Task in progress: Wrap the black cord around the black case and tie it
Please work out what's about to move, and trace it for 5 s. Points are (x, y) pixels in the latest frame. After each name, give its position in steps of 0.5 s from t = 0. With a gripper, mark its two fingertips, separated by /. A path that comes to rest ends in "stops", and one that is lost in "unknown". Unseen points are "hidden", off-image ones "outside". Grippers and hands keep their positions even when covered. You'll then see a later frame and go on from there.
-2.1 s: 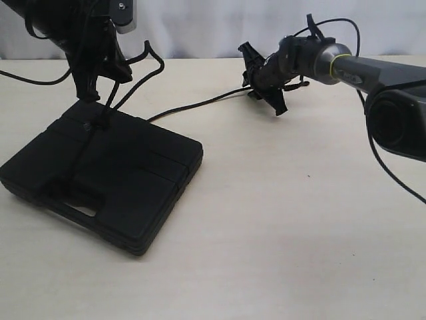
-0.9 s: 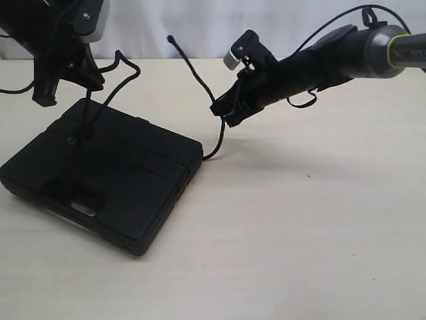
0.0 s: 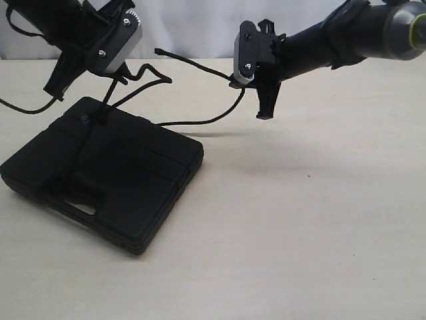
black cord: (146, 108) (145, 116) (139, 114) (133, 112) (128, 114) (125, 123) (122, 129) (121, 129) (123, 126) stops
left gripper: (122, 79)/(116, 76) (123, 91)/(116, 87) (121, 86)/(112, 83) (119, 82)/(110, 80) (124, 83)/(116, 81) (135, 85)/(123, 82) (101, 86)/(69, 84) (85, 89)/(44, 84) (105, 99)/(66, 97) (110, 87)/(78, 96) (106, 94)/(78, 107)
right gripper: (232, 80)/(241, 87) (236, 96)/(244, 104) (219, 84)/(227, 96) (201, 76)/(209, 91) (178, 83)/(190, 100) (163, 99)/(173, 112) (155, 104)/(165, 112) (150, 104)/(160, 112) stops

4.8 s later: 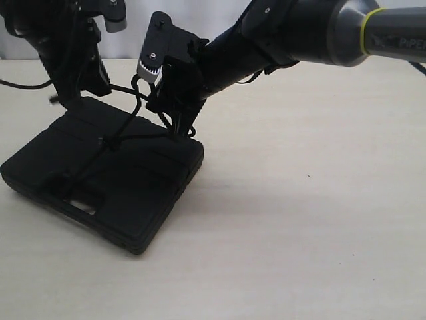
black plastic case: (104, 171) (104, 171) (104, 171) (104, 171) (104, 171) (107, 172) (119, 179) (151, 182) (184, 181) (184, 181) (164, 182)
black cord: (124, 125) (125, 125) (122, 117) (126, 106) (124, 107) (130, 109) (156, 118) (201, 126) (241, 129) stops
left gripper: (105, 92)/(76, 107) (108, 96)/(81, 108) (87, 77)/(71, 96) (71, 10)/(54, 37) (72, 10)/(48, 32) (79, 33)/(50, 47) (63, 94)/(39, 114) (70, 132)/(53, 156) (108, 142)/(96, 166) (138, 155)/(126, 180) (141, 154)/(120, 179)
right gripper: (149, 103)/(158, 113) (149, 103)/(158, 113) (164, 89)/(178, 111) (159, 57)/(170, 82) (117, 70)/(121, 103) (133, 60)/(130, 94) (191, 48)/(195, 64) (265, 43)/(273, 53) (318, 48)/(325, 62) (317, 49)/(324, 63) (315, 52)/(319, 66)

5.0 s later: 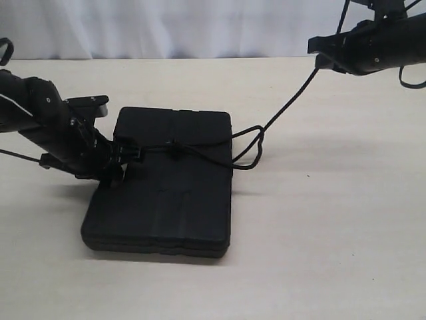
black plastic case: (164, 182) (122, 128) (120, 145) (124, 153) (143, 149) (157, 143) (162, 141) stops
black cord: (240, 132) (221, 101) (228, 123) (230, 137) (241, 136) (252, 132) (258, 131) stops
left gripper: (141, 154)/(120, 179) (89, 92)/(75, 125) (91, 103)/(76, 136) (93, 109)/(81, 140) (116, 112)/(102, 139) (131, 102)/(120, 120) outside outside outside outside outside
right gripper: (315, 52)/(319, 66) (357, 64)/(356, 75) (371, 120)/(371, 129) (369, 148)/(369, 157) (377, 147)/(376, 155) (381, 124)/(387, 142) outside outside outside outside outside

